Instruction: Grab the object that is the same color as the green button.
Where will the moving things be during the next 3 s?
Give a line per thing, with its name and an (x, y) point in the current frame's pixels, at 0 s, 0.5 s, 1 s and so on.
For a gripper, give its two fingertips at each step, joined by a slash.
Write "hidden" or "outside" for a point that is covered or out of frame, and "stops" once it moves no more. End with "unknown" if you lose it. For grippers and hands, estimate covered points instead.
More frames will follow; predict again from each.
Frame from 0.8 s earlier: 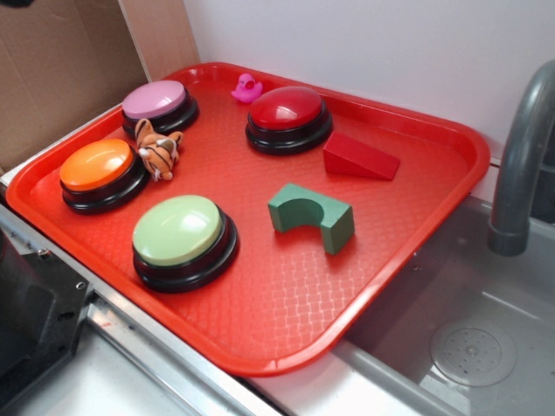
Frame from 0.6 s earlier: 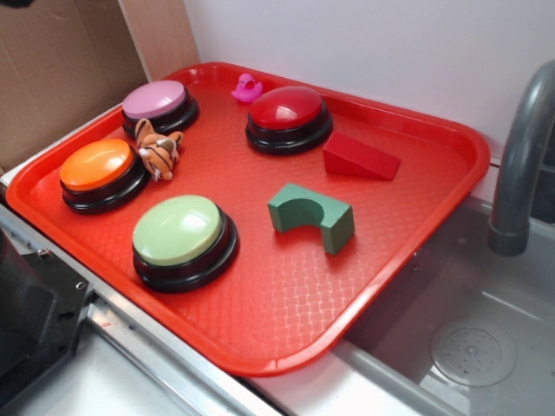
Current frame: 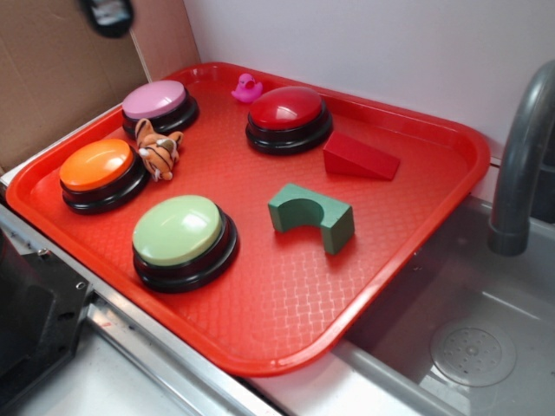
green arch block: (312, 216) (312, 216) (312, 216) (312, 216) (312, 216) (304, 221) (264, 139)
robot's right gripper: outside/(129, 25) (290, 40)/(276, 76) (349, 115)/(292, 145) (349, 167)/(292, 201) (351, 216)/(298, 251) (336, 227)/(306, 250) (289, 136)/(274, 159)

